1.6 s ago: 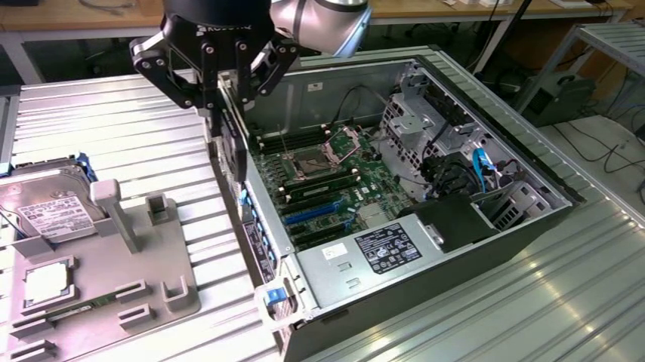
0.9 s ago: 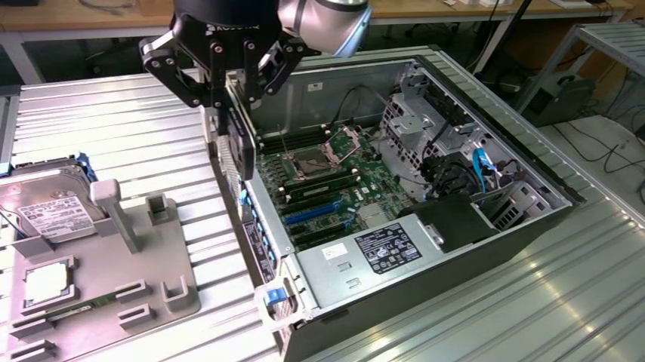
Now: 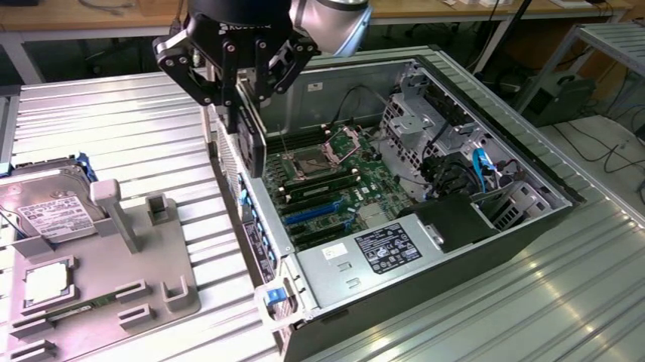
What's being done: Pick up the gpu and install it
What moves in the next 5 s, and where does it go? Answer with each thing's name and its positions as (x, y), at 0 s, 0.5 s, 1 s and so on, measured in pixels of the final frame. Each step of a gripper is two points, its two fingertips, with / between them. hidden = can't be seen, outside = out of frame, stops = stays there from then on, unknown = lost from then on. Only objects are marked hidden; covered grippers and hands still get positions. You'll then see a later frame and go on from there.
graphics card: (248, 123) (255, 121) (262, 119) (268, 117) (274, 115) (280, 113) (286, 112) (293, 110) (299, 108) (304, 107) (310, 105)
gripper: (252, 124)/(235, 128) (259, 123)/(242, 127) (266, 121)/(249, 125) (271, 119)/(254, 122) (276, 117)/(260, 120) (282, 115)/(266, 118) (287, 113)/(272, 116) (293, 112)/(278, 115) (299, 110)/(284, 113) (304, 110)/(289, 113) (310, 109)/(295, 112)

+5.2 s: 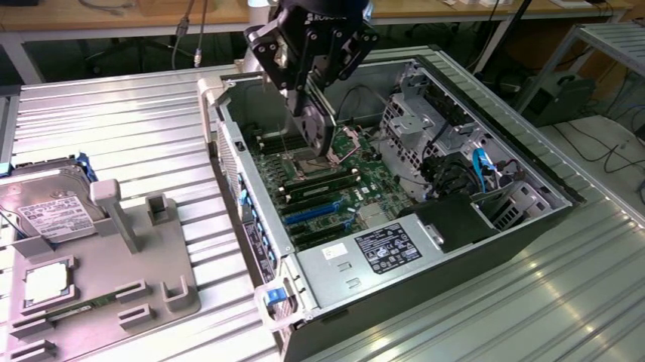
graphics card: (312, 105) (319, 103) (325, 102) (331, 101) (336, 100) (341, 98) (346, 97) (351, 96) (356, 94) (361, 93) (366, 92)
gripper: (313, 109)/(298, 112) (320, 107)/(306, 110) (326, 107)/(312, 109) (332, 106)/(318, 108) (337, 105)/(323, 107) (341, 104)/(327, 107) (346, 103)/(333, 106) (352, 102)/(338, 105) (357, 101)/(344, 104) (362, 100)/(349, 103) (367, 99)/(354, 102)

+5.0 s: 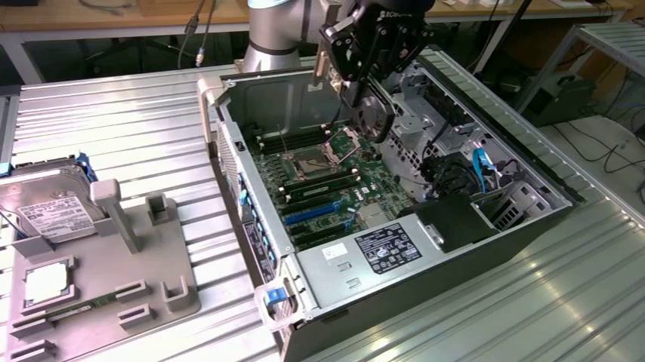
graphics card: (366, 92) (371, 90) (376, 89) (378, 89) (379, 88) (379, 88) (378, 88) stops
gripper: (367, 99)/(354, 102) (372, 98)/(360, 101) (379, 97)/(367, 100) stops

